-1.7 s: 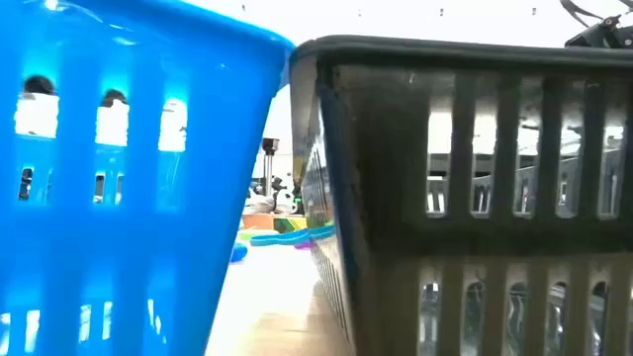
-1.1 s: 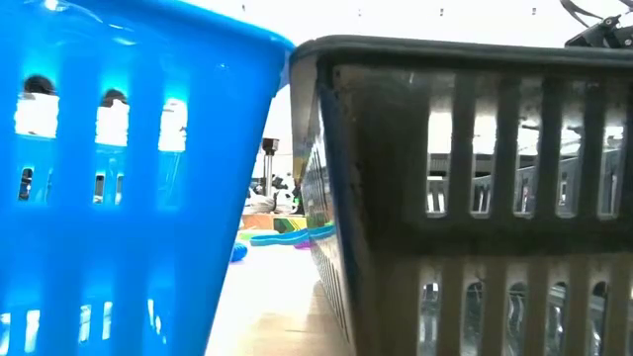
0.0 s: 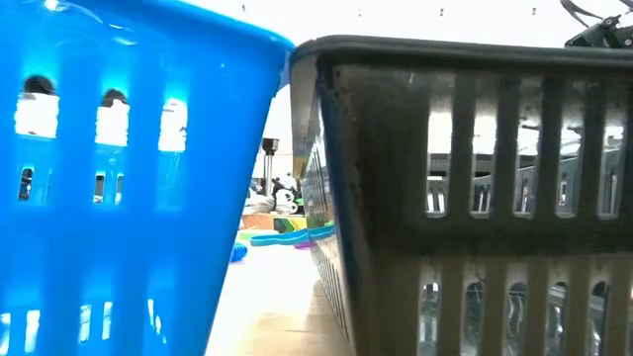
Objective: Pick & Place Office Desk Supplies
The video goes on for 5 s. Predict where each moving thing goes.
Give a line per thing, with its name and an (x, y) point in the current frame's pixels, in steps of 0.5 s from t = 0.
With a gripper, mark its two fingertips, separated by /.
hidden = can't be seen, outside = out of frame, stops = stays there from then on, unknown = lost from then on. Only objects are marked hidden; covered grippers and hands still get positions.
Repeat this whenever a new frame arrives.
robot's left gripper: (185, 88)/(173, 83) (185, 88)/(173, 83) (185, 88)/(173, 83) (185, 88)/(173, 83) (185, 88)/(173, 83) (185, 87)/(173, 83) (187, 65)/(176, 52) (188, 63)/(180, 44) (198, 74)/(187, 54) (204, 86)/(194, 63) (210, 74)/(197, 53)
robot's right gripper: (502, 118)/(494, 120) (502, 118)/(494, 120) (502, 118)/(494, 120) (502, 118)/(494, 120) (502, 118)/(494, 120) (502, 118)/(494, 119) (500, 63)/(492, 83) (500, 82)/(491, 98) (453, 132)/(447, 139) (377, 146)/(370, 150) (379, 228)/(370, 212)

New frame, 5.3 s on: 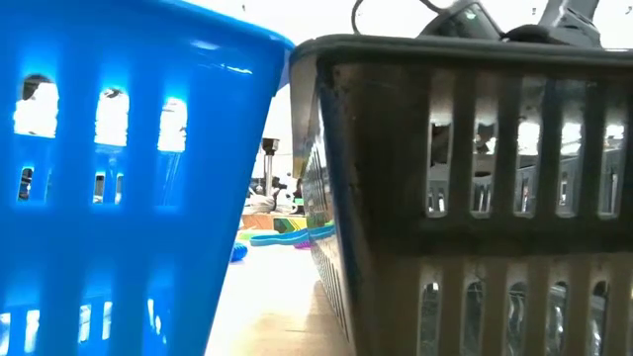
yellow and green Crayola box with open flap: (328, 227) (328, 227) (328, 227) (328, 227) (328, 227) (328, 227) (329, 227) (335, 220) (355, 205) (395, 197) (404, 196)
robot's left gripper: (214, 72)/(205, 59) (228, 79)/(221, 71) (229, 73)/(223, 67) (229, 72)/(223, 66) (230, 65)/(225, 58) (230, 65)/(225, 57) (230, 63)/(224, 54) (230, 62)/(224, 53) (230, 59)/(224, 47) stops
robot's right gripper: (356, 210)/(349, 191) (365, 218)/(356, 197) (346, 230)/(339, 208) (363, 248)/(351, 225) (356, 242)/(346, 220) (350, 234)/(343, 217) (349, 224)/(349, 223) (341, 201)/(341, 201) (351, 137)/(351, 137) (360, 148)/(360, 148) (357, 128)/(353, 126)

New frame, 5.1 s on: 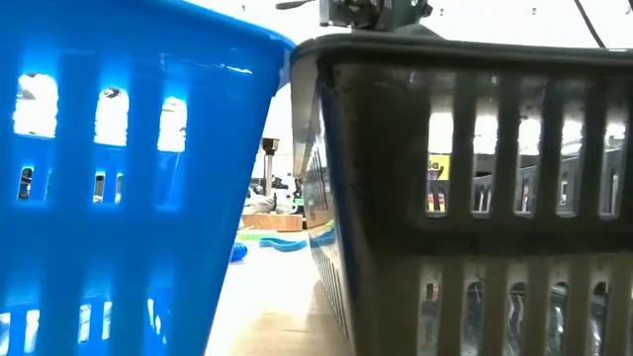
yellow and green Crayola box with open flap: (404, 196) (404, 196) (404, 196) (404, 196) (404, 196) (404, 196) (407, 190) (417, 145) (423, 46) (418, 104) (420, 178)
robot's left gripper: (230, 61)/(221, 49) (229, 68)/(220, 57) (229, 69)/(220, 58) (229, 69)/(220, 58) (229, 69)/(220, 58) (229, 69)/(220, 58) (229, 69)/(220, 58) (229, 69)/(220, 59) (229, 69)/(220, 58) (228, 73)/(220, 62) (228, 78)/(219, 68)
robot's right gripper: (356, 125)/(350, 123) (428, 123)/(406, 130) (415, 136)/(395, 147) (420, 152)/(401, 155) (421, 150)/(403, 155) (426, 175)/(409, 177) (423, 173)/(418, 174) (420, 99)/(415, 102) (424, 16)/(416, 25) (413, 61)/(405, 70) (422, 120)/(412, 126)

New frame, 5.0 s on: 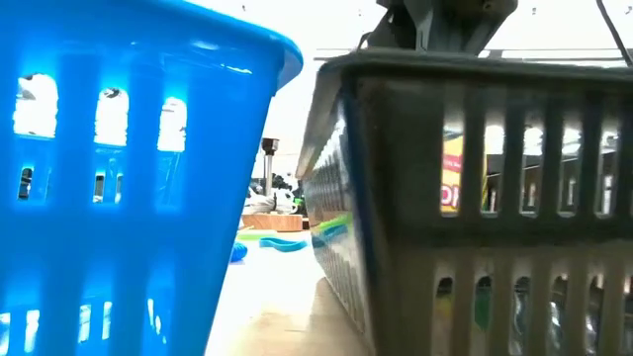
black plastic basket: (481, 206) (485, 219) stops
yellow and green Crayola box with open flap: (420, 183) (405, 178) (401, 179) (397, 180) stops
robot's left gripper: (228, 78)/(219, 68) (227, 79)/(219, 69) (227, 79)/(219, 70) (227, 84)/(218, 74) (231, 93)/(223, 84) stops
robot's right gripper: (420, 121)/(411, 126) (418, 106)/(386, 127) (406, 87)/(378, 104) (436, 138)/(418, 130) (479, 193)/(469, 186) (473, 217)/(472, 217) (471, 225)/(471, 225) (425, 210)/(425, 210) (439, 191)/(439, 191) (486, 210)/(478, 205) (484, 219)/(467, 200)

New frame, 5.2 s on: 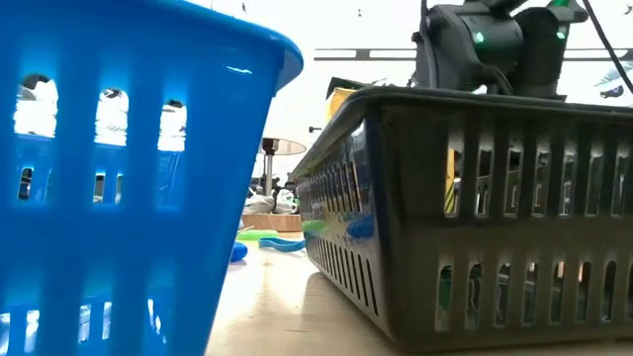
black plastic basket: (481, 219) (481, 219) (481, 219) (481, 219) (481, 219) (481, 219) (481, 219) (481, 219) (481, 219) (481, 219) (490, 201)
yellow and green Crayola box with open flap: (396, 180) (396, 180) (396, 180) (396, 180) (396, 180) (396, 180) (396, 180) (396, 180) (396, 180) (396, 180) (381, 177)
Crayola box with blue cartoon panel: hidden hidden (455, 188) (440, 173) (421, 131) (420, 72) (432, 16) hidden (480, 53) (489, 51) (458, 115)
robot's left gripper: (232, 93)/(224, 84) (232, 93)/(224, 84) (232, 93)/(224, 84) (232, 93)/(224, 84) (232, 93)/(224, 84) (232, 93)/(224, 84) (232, 93)/(224, 84) (231, 100)/(223, 91) (231, 100)/(223, 91) (231, 101)/(225, 93) (229, 107)/(223, 99)
robot's right gripper: (508, 237)/(490, 217) (496, 236)/(491, 229) (496, 189)/(496, 189) (486, 125)/(486, 125) (471, 90)/(471, 90) (467, 44)/(467, 44) (473, 3)/(473, 3) outside (484, 3)/(484, 3) (489, 9)/(489, 9) (457, 57)/(457, 57)

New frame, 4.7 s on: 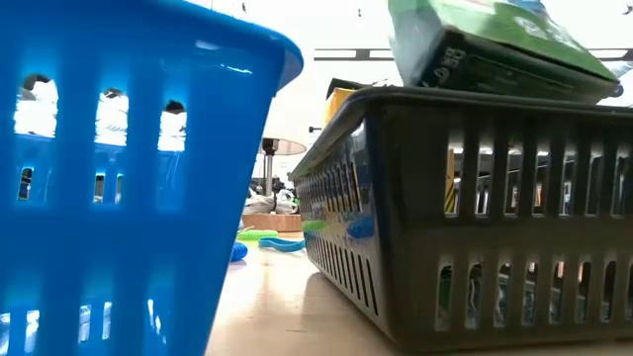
black plastic basket: (481, 219) (497, 190) (491, 190) (492, 212) (493, 222) stops
yellow and green Crayola box with open flap: (396, 180) (372, 175) (370, 175) (380, 173) (385, 172) (386, 172) (386, 172) (386, 172) (384, 173) stops
Crayola box with blue cartoon panel: (494, 49) (433, 158) (439, 173) (438, 171) (438, 170) (439, 170) (439, 170) (439, 170) (432, 172) (421, 175) (422, 174)
robot's right gripper: (485, 8)/(485, 8) (453, 98)/(452, 98) (451, 104)/(445, 93) (437, 58)/(423, 22) outside outside (520, 37)/(520, 37) (549, 186)/(549, 186) (503, 204)/(503, 204) (447, 219)/(447, 219) (447, 230)/(447, 230)

